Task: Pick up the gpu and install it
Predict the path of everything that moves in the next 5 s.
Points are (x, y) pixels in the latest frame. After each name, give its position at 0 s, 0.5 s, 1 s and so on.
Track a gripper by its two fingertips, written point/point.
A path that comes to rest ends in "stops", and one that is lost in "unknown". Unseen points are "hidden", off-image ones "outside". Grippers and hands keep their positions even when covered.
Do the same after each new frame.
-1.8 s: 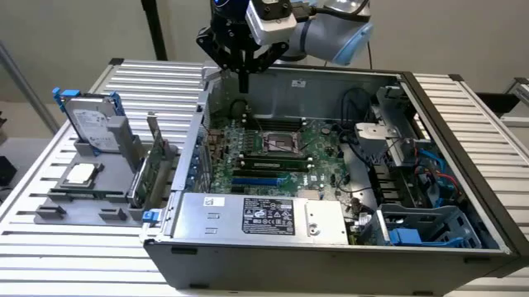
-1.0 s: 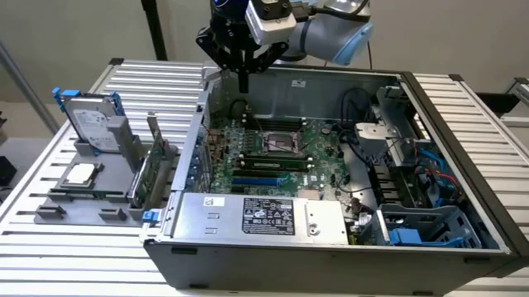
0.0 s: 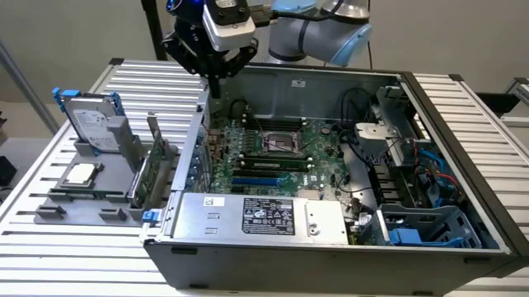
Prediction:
gripper: (218, 95)/(218, 95) (203, 98)/(203, 98) (187, 100)/(187, 100) (171, 103)/(171, 103) (155, 106)/(155, 106) (139, 109)/(139, 109) (125, 111)/(125, 111) (123, 111)/(123, 111) (123, 111)/(123, 111) (123, 111)/(123, 111) (148, 106)/(91, 103)

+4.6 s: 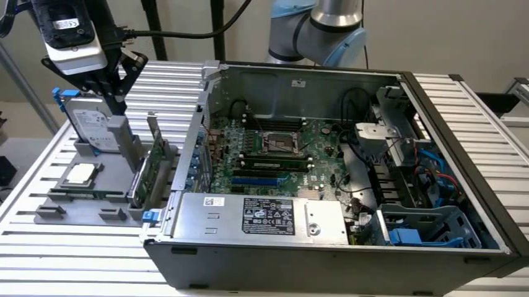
gripper: (123, 111)/(123, 111) (148, 106)/(91, 103) (148, 106)/(91, 103) (149, 109)/(93, 106) (150, 114)/(95, 111) (151, 119)/(97, 115) (153, 123)/(99, 120) (154, 127)/(102, 124) (155, 131)/(104, 128) (157, 135)/(106, 132) (158, 139)/(108, 136)

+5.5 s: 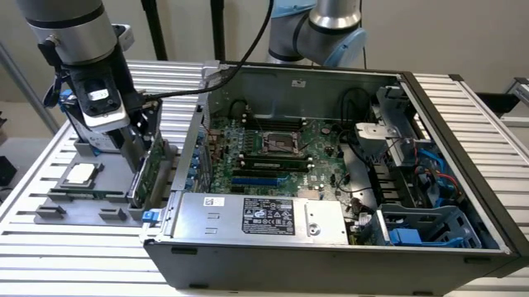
gripper: (159, 143)/(110, 140) (161, 147)/(112, 144) (162, 150)/(114, 147) (163, 154)/(116, 151) (164, 157)/(117, 154) (165, 160)/(119, 157) (167, 161)/(122, 158) (167, 163)/(123, 160) (147, 166)/(147, 166) stops

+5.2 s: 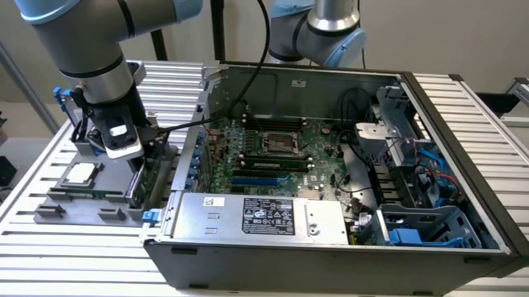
green graphics card: (145, 167) (145, 167) (145, 167) (145, 165) (144, 164) (144, 162) (143, 161) (140, 155) (137, 149) (135, 144) (136, 136)
gripper: (147, 166)/(147, 166) (147, 166)/(147, 166) (147, 166)/(147, 166) (147, 166)/(147, 166) (147, 166)/(147, 166) (146, 165)/(146, 165) (145, 161)/(145, 161) (141, 153)/(141, 153) (138, 144)/(138, 144) (135, 135)/(135, 135) (135, 125)/(135, 125)

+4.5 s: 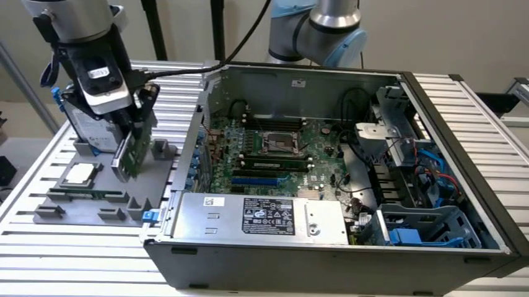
green graphics card: (135, 144) (136, 136) (140, 128) (146, 119) (155, 109) (163, 99) (178, 97) (196, 97) (212, 100) (229, 104) (244, 108)
gripper: (135, 135)/(135, 135) (135, 125)/(135, 125) (138, 115)/(138, 115) (146, 103)/(146, 103) (154, 91)/(154, 91) (166, 80)/(166, 80) (181, 78)/(181, 78) (198, 79)/(198, 79) (215, 79)/(215, 79) (231, 83)/(231, 83) (248, 88)/(248, 88)

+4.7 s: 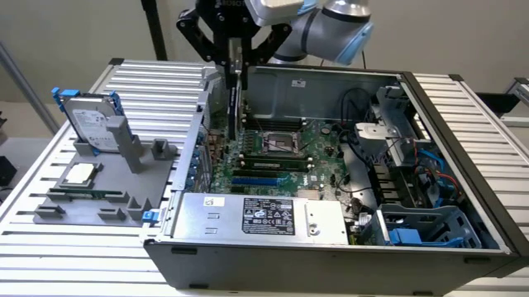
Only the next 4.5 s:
green graphics card: (236, 106) (249, 109) (262, 113) (276, 117) (283, 120) (283, 120) (284, 120) (286, 120) stops
gripper: (238, 85)/(238, 85) (254, 90)/(254, 90) (269, 95)/(269, 95) (282, 100)/(282, 100) (284, 102)/(284, 102) stops

